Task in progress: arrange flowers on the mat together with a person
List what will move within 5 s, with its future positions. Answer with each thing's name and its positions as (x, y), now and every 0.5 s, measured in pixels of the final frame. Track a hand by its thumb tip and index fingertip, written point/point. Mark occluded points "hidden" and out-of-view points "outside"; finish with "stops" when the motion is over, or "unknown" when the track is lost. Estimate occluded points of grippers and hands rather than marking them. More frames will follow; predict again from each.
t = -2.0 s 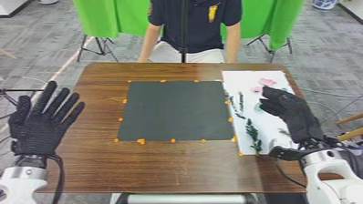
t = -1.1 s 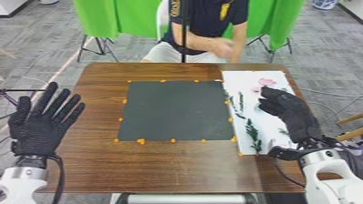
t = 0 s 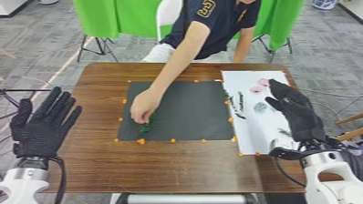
thin branching stem: (298, 138) (298, 138) (298, 138) (298, 138) (298, 138) (298, 138) (297, 135) (278, 120) (227, 110) (186, 115) (175, 125)
left black-gloved robot hand: (26, 100)/(57, 88) (26, 101)/(55, 87) (25, 102)/(55, 88) (26, 103)/(55, 90) (30, 104)/(58, 91) (39, 105)/(66, 93) (41, 106)/(68, 95) (43, 107)/(69, 96) (45, 106)/(71, 95) (50, 105)/(75, 96) (55, 106)/(80, 97)
right black-gloved robot hand: (266, 99)/(270, 81) (259, 97)/(271, 74) (281, 105)/(280, 81) (303, 117)/(316, 111) (303, 131)/(319, 125) (297, 143)/(310, 136) (300, 138)/(310, 139) (279, 121)/(288, 123) (232, 112)/(240, 112) (190, 116)/(197, 115) (177, 125)/(182, 123)
human hand on the left: (147, 121)/(141, 122) (161, 109)/(151, 108) (213, 48)/(210, 54) outside outside outside outside outside outside outside outside

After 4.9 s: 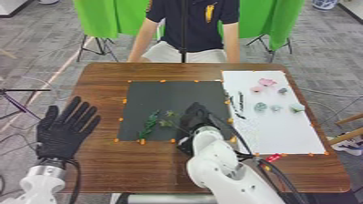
thin branching stem: (178, 125) (166, 125) stops
left black-gloved robot hand: (53, 107)/(78, 98) (63, 104)/(87, 95) (64, 104)/(87, 95) (64, 104)/(87, 96) (58, 107)/(81, 98) (56, 107)/(78, 98) (52, 103)/(76, 94) (47, 105)/(70, 96) (35, 105)/(60, 95) (27, 106)/(53, 94) (28, 104)/(53, 93)
right black-gloved robot hand: (179, 125)/(184, 122) (167, 126)/(172, 123) (167, 126)/(172, 122) (167, 126)/(171, 120) (174, 133)/(179, 124) (176, 138)/(179, 130) (176, 136)/(175, 128) (200, 118)/(200, 109) (245, 96)/(249, 81) (275, 83)/(281, 64) (269, 86)/(276, 66)
human hand on the left: outside outside outside outside outside outside outside outside outside (189, 65)/(183, 70) (229, 95)/(221, 101)

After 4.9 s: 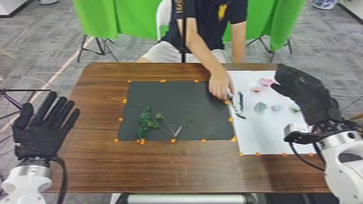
dark green forked stem: (236, 104) (213, 117) (203, 123) (202, 124) (202, 124) (202, 124) (202, 124) (202, 124) hidden (202, 124) (202, 124)
round pale blue flower: (260, 107) (260, 107) (260, 107) (260, 107) (257, 109) (251, 112) (223, 108) (166, 102) (134, 115) (133, 121) (133, 120)
left black-gloved robot hand: (28, 104)/(53, 93) (28, 105)/(54, 93) (30, 106)/(55, 96) (31, 107)/(56, 97) (31, 107)/(56, 97) (33, 108)/(57, 97) (35, 108)/(60, 98) (39, 109)/(64, 99) (43, 106)/(67, 96) (45, 104)/(69, 94) (42, 106)/(66, 97)
right black-gloved robot hand: (272, 86)/(278, 66) (260, 89)/(267, 68) (259, 96)/(260, 76) (261, 106)/(259, 89) (258, 112)/(255, 98) (252, 115)/(249, 105) (225, 111)/(221, 103) (169, 103)/(164, 94) (136, 117)/(130, 106) (132, 121)/(124, 108) (139, 109)/(134, 93)
human hand on the left: (233, 92)/(226, 99) (214, 106)/(201, 109) (192, 80)/(184, 83) outside outside outside outside outside outside outside outside

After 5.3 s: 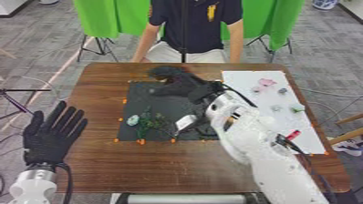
small pale star-shaped flower: (276, 108) (276, 108) (276, 108) (276, 108) (149, 100) (147, 104) stops
white rosebud: (297, 108) hidden hidden hidden hidden (297, 108) (297, 108) (297, 108) (269, 101) (240, 94) (187, 99)
left black-gloved robot hand: (39, 112)/(63, 103) (34, 109)/(59, 99) (32, 109)/(57, 99) (31, 112)/(57, 101) (31, 112)/(56, 101) (31, 111)/(56, 100) (30, 111)/(56, 100) (31, 112)/(56, 102) (33, 111)/(58, 101) (35, 111)/(60, 101) (40, 110)/(64, 100)
right black-gloved robot hand: (151, 92)/(150, 73) (233, 85)/(241, 63) (276, 96)/(286, 74) (278, 99)/(292, 75) (265, 92)/(277, 69) (284, 100)/(286, 82) (285, 104)/(288, 86) (288, 106)/(296, 91) (264, 101)/(268, 89) (241, 96)/(240, 87) (191, 101)/(187, 93)
human hand on the left: outside (178, 59)/(174, 64) (223, 35)/(231, 44) (280, 108)/(273, 111) (155, 101)/(147, 100) (188, 93)/(177, 91) (164, 61)/(151, 64) outside outside outside outside

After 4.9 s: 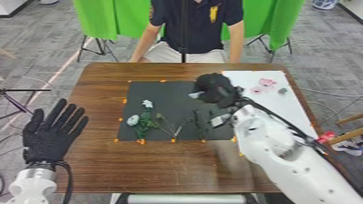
white rosebud: (196, 95) (153, 116) (155, 119) stops
small pink flower: (257, 90) (257, 90) (257, 90) (257, 90) hidden (257, 90) (257, 90) (204, 104) (181, 113) stops
left black-gloved robot hand: (39, 111)/(63, 100) (44, 109)/(68, 99) (46, 108)/(70, 98) (45, 110)/(69, 100) (40, 112)/(63, 102) (37, 113)/(60, 102) (36, 112)/(59, 101) (35, 112)/(59, 101) (35, 112)/(59, 102) (34, 113)/(58, 102) (38, 112)/(62, 101)
right black-gloved robot hand: (199, 97)/(196, 90) (157, 117)/(150, 107) (159, 122)/(151, 108) (158, 110)/(153, 92) (226, 74)/(225, 58) (267, 83)/(276, 63) (291, 96)/(301, 77) (284, 93)/(294, 74) (272, 99)/(277, 82) (275, 97)/(279, 80) (282, 95)/(287, 79)
human hand on the left: outside outside outside outside outside outside (230, 49)/(228, 56) (197, 90)/(192, 94) (207, 69)/(202, 75) (178, 54)/(170, 60) outside

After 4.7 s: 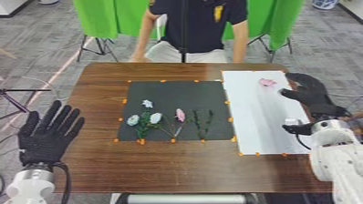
dark grey-blue flower: (282, 91) (282, 91) (282, 91) hidden hidden hidden (250, 98) (218, 98) (204, 109) (204, 114) (204, 116)
left black-gloved robot hand: (34, 113)/(57, 102) (41, 111)/(64, 101) (49, 110)/(71, 100) (47, 111)/(70, 102) (47, 111)/(70, 102) (48, 111)/(71, 102) (51, 111)/(73, 101) (55, 110)/(77, 101) (60, 110)/(82, 102) (60, 113)/(81, 105) (62, 114)/(83, 105)
right black-gloved robot hand: (281, 92)/(286, 75) (282, 96)/(287, 81) (282, 101)/(288, 88) (275, 98)/(279, 85) (272, 97)/(274, 86) (269, 100)/(269, 92) (248, 98)/(245, 91) (217, 96)/(213, 90) (202, 107)/(199, 100) (201, 112)/(197, 103) (206, 104)/(207, 86)

